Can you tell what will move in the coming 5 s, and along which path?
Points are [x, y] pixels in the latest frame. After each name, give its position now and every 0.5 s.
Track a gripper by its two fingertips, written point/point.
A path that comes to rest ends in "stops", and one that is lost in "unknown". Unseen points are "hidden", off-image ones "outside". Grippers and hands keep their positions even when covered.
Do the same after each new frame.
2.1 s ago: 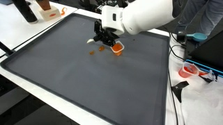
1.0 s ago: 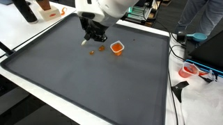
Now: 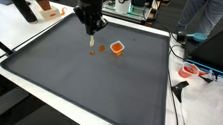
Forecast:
cream plastic spoon: [92, 40] [97, 38] [99, 37] [101, 36] [97, 37] [94, 38] [93, 41] [93, 42] [92, 43] [90, 45] [88, 42]
gripper: [90, 32]/[92, 34] [94, 29]/[96, 30] [96, 28]/[98, 29] [96, 28]/[98, 29] [88, 29]/[90, 29] [85, 32]/[86, 31] [84, 35]/[85, 35] [83, 36]/[84, 36] [84, 37]/[84, 37] [81, 39]/[82, 39] [80, 37]/[80, 37]

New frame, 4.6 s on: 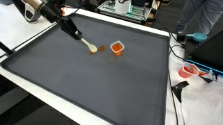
cream plastic spoon: [89, 45] [88, 42] [87, 37] [86, 32] [87, 30] [87, 29] [94, 30] [104, 33] [107, 36] [111, 39] [113, 41]
gripper: [81, 39]/[82, 39] [79, 36]/[80, 35] [78, 29]/[79, 28] [78, 22]/[80, 22] [79, 19]/[82, 19] [80, 18]/[82, 18] [85, 19]/[87, 19] [100, 24]/[102, 24] [105, 29]/[107, 29] [106, 33]/[107, 33] [105, 35]/[106, 35]

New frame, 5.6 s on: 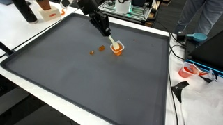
small cup of orange jelly: [117, 48] [117, 48] [117, 48] [117, 48] [117, 48] [117, 48] [117, 48] [118, 48] [119, 48] [120, 49] [122, 49]
piece of orange jelly: [118, 48] [118, 48] [118, 48] [118, 49] [118, 49] [118, 48] [118, 48] [118, 49] [120, 47] [122, 46] [121, 44]
gripper: [107, 35]/[109, 35] [107, 38]/[108, 38] [108, 39]/[110, 39] [107, 40]/[109, 40] [107, 40]/[108, 39] [107, 39]/[108, 38] [106, 39]/[107, 39] [106, 40]/[107, 39] [106, 39]/[107, 38] [109, 37]/[110, 35] [107, 36]/[108, 35]

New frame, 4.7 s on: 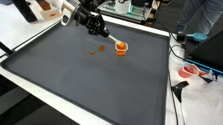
cream plastic spoon: [116, 40] [115, 39] [114, 36] [109, 26] [105, 18] [101, 20] [99, 23] [99, 33] [98, 38] [95, 38] [92, 38]
piece of orange jelly: [121, 45] [121, 44] [121, 41] [117, 32] [113, 25] [110, 28] [106, 31] [105, 44] [107, 60] stops
gripper: [108, 36]/[109, 35] [106, 35]/[107, 34] [105, 32]/[106, 31] [99, 22]/[100, 20] [93, 11]/[94, 9] [90, 5]/[90, 3] [88, 15]/[89, 13] [90, 24]/[91, 23] [90, 30]/[92, 30] [90, 31]/[92, 31] [85, 30]/[87, 30]

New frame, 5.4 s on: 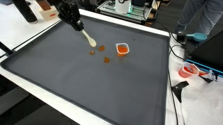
cream plastic spoon: [89, 39] [85, 40] [87, 41] [88, 42] [90, 43] [93, 41] [97, 39] [100, 36] [101, 32] [102, 31] [103, 31]
gripper: [81, 30]/[82, 30] [77, 33]/[78, 32] [79, 34]/[80, 34] [81, 36]/[82, 35] [82, 37]/[82, 36] [84, 37]/[84, 36] [87, 34]/[88, 34] [92, 28]/[93, 28] [94, 23]/[96, 23] [97, 22]/[99, 22] [100, 21]/[102, 22]

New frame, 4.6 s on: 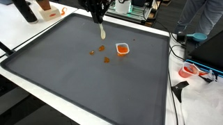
cream plastic spoon: [102, 31] [104, 31] [102, 30] [103, 28] [101, 33] [98, 38] [96, 41] [94, 44] [93, 46] [94, 46] [98, 44]
gripper: [97, 22]/[100, 22] [101, 22]/[103, 22] [100, 21]/[102, 22] [103, 18]/[106, 20] [105, 28]/[106, 30] [102, 35]/[103, 38] [100, 39]/[101, 42] [98, 41]/[99, 43] [95, 43]/[96, 45] [95, 40]/[97, 43] [99, 35]/[101, 37]

